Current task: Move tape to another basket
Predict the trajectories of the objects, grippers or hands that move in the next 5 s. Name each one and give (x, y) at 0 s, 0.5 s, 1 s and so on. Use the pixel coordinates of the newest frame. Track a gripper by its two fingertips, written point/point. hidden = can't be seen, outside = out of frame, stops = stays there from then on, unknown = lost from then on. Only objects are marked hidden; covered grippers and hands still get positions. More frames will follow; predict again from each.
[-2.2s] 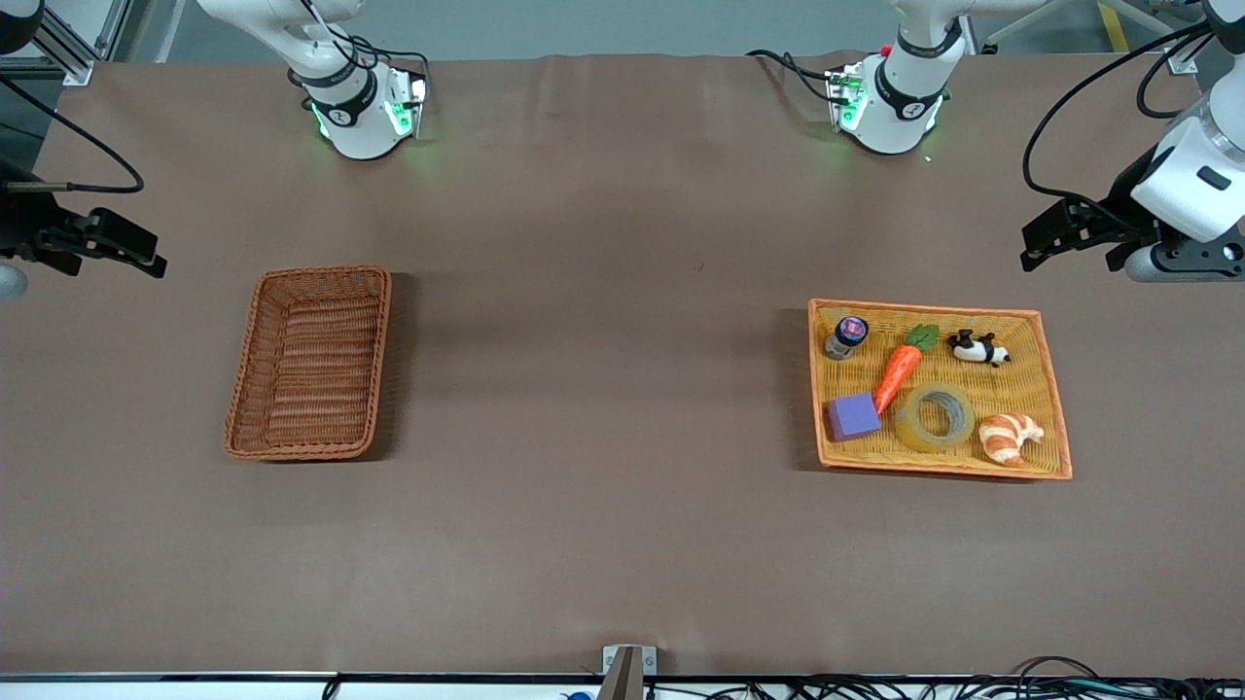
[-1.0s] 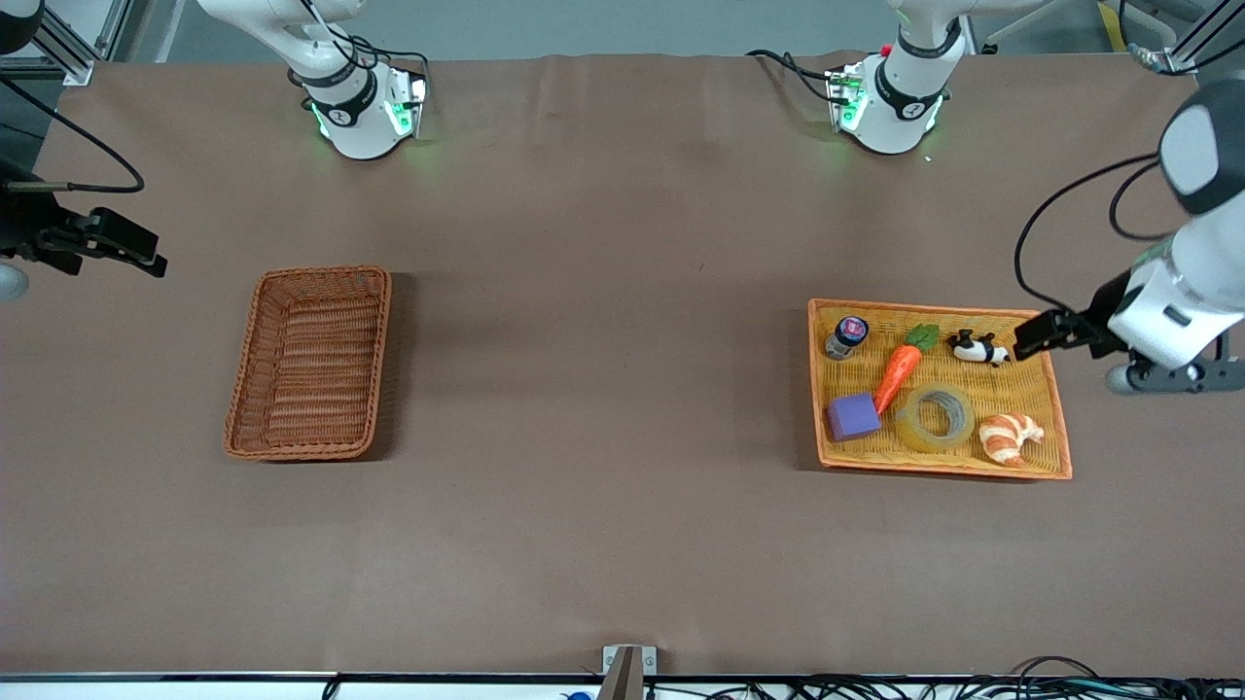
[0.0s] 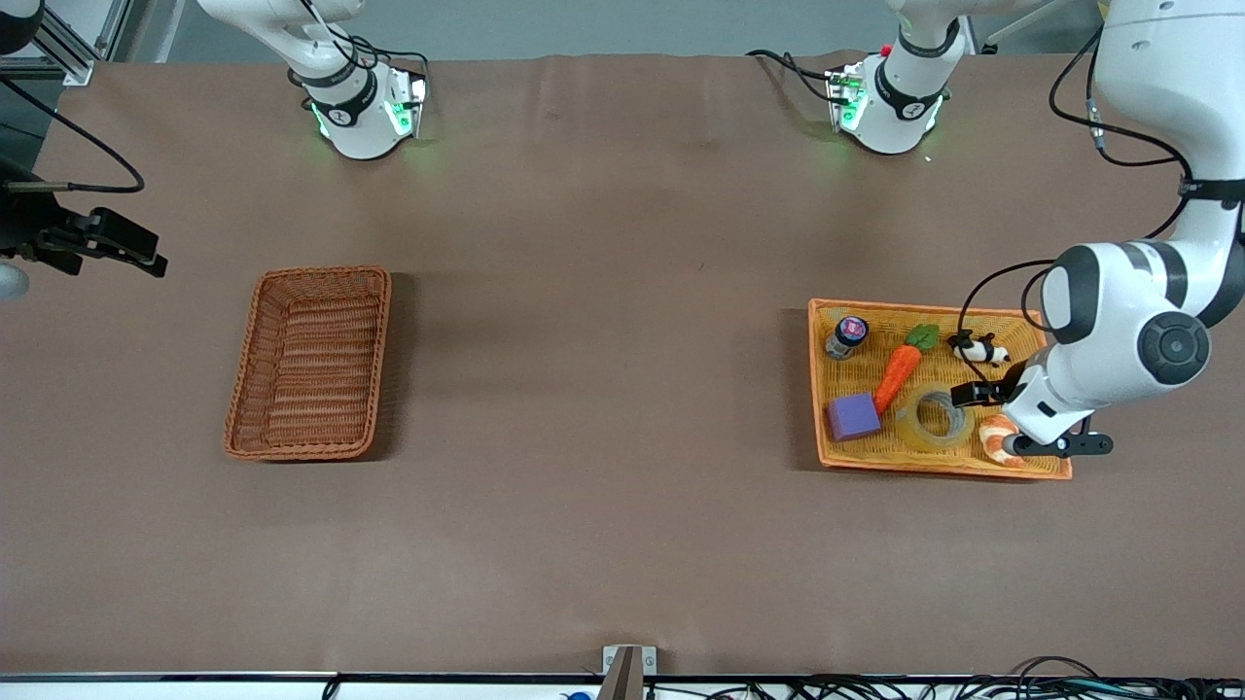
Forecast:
yellow tape roll: (934, 416) (934, 416) (936, 418) (902, 411) (788, 381) (648, 370) (582, 367) (571, 368) (579, 373) stops
robot's left gripper: (957, 402)/(1011, 401) (940, 412)/(989, 411) (949, 416)/(972, 415) (970, 413)/(983, 413) (817, 377)/(830, 378) (661, 359)/(674, 361) (590, 361)/(601, 364) (576, 363)/(608, 372) (614, 336)/(669, 352) (751, 311)/(818, 322) (904, 273)/(981, 277)
robot's right gripper: (83, 267)/(161, 269) (83, 267)/(161, 269) (83, 267)/(161, 269) (83, 267)/(161, 269) (83, 267)/(161, 269) (82, 268)/(161, 268) (97, 282)/(174, 280) (183, 342)/(256, 335) (317, 372)/(383, 365) (476, 379)/(534, 373) (527, 383)/(579, 373)

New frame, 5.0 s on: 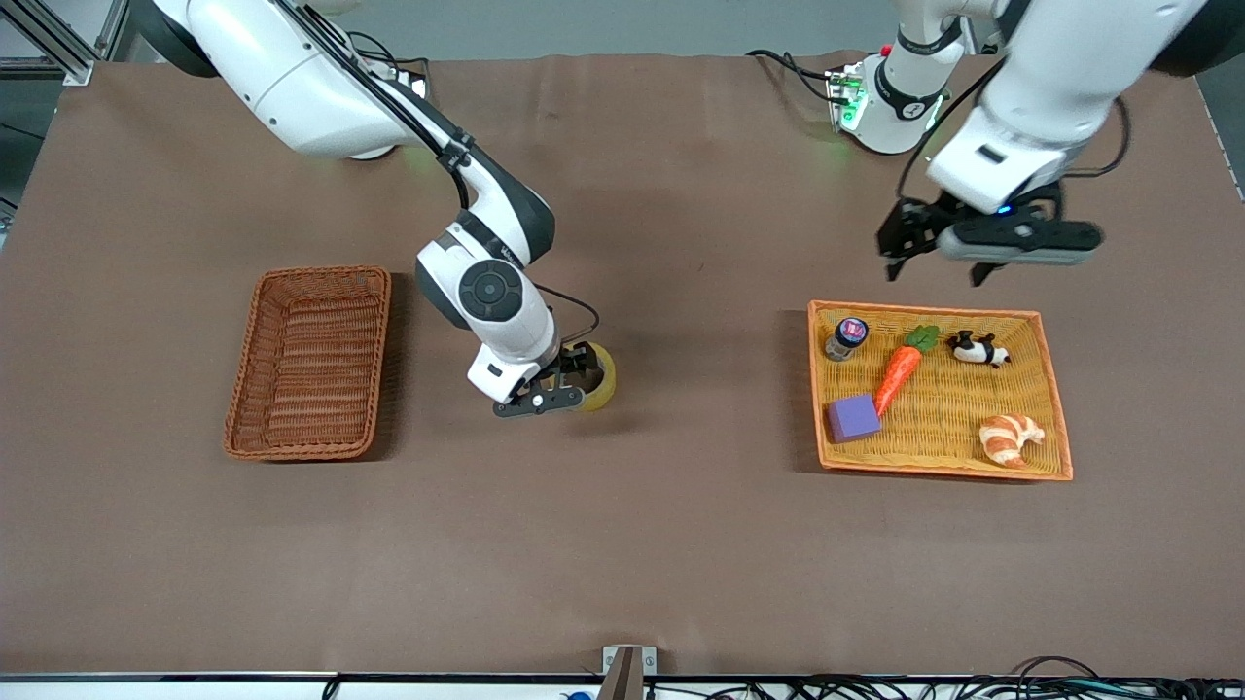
yellow tape roll: (582, 375) (582, 375) (582, 375) (581, 375) (537, 388) (420, 400) (301, 389) (308, 375) (315, 362) stops
robot's left gripper: (895, 276)/(972, 280) (1007, 262)/(1092, 263) (1022, 281)/(1105, 282) (1009, 294)/(1087, 294) (1007, 295)/(1084, 295) (1006, 297)/(1082, 297) (1003, 300)/(1079, 300) stops
robot's right gripper: (527, 382)/(579, 372) (537, 381)/(586, 369) (537, 385)/(582, 371) (551, 385)/(566, 381) (531, 391)/(543, 389) (354, 415)/(369, 414) (248, 398)/(261, 395) (269, 382)/(282, 378) (282, 373)/(295, 370) (261, 381)/(305, 369) (179, 369)/(242, 365)

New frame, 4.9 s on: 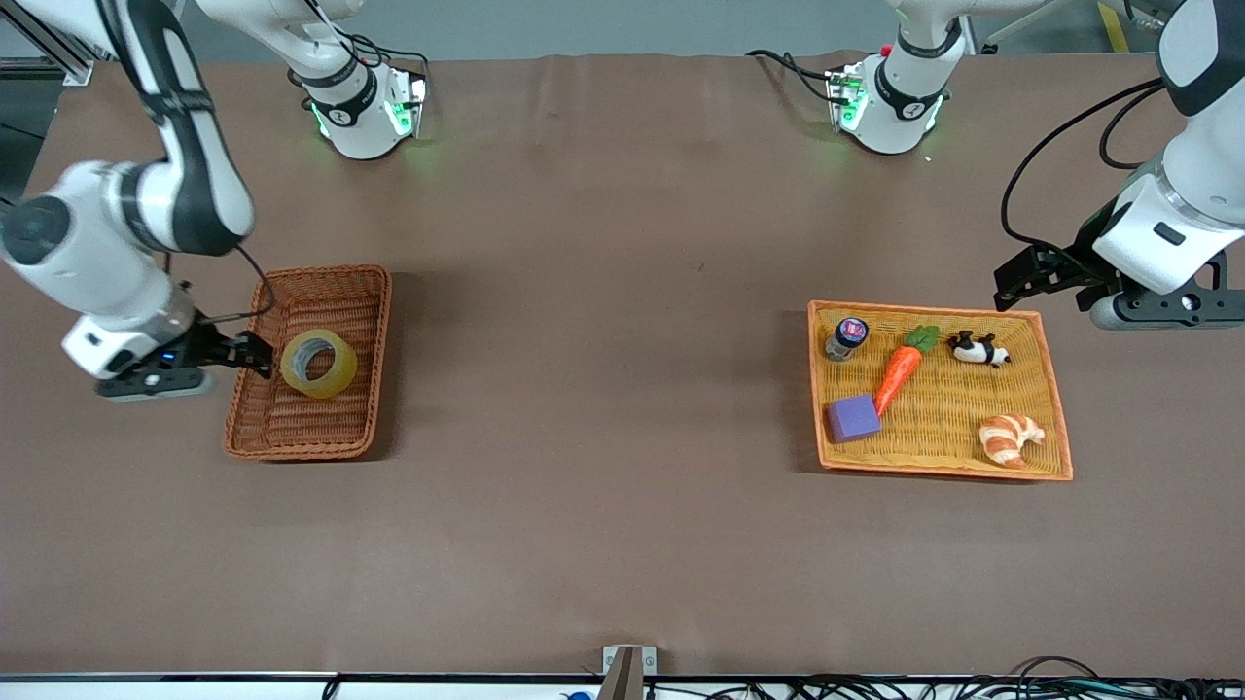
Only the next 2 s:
robot's right gripper: (203, 379)/(263, 373) (107, 308)/(182, 311) (100, 251)/(177, 257) (69, 230)/(152, 234) (69, 232)/(153, 235)

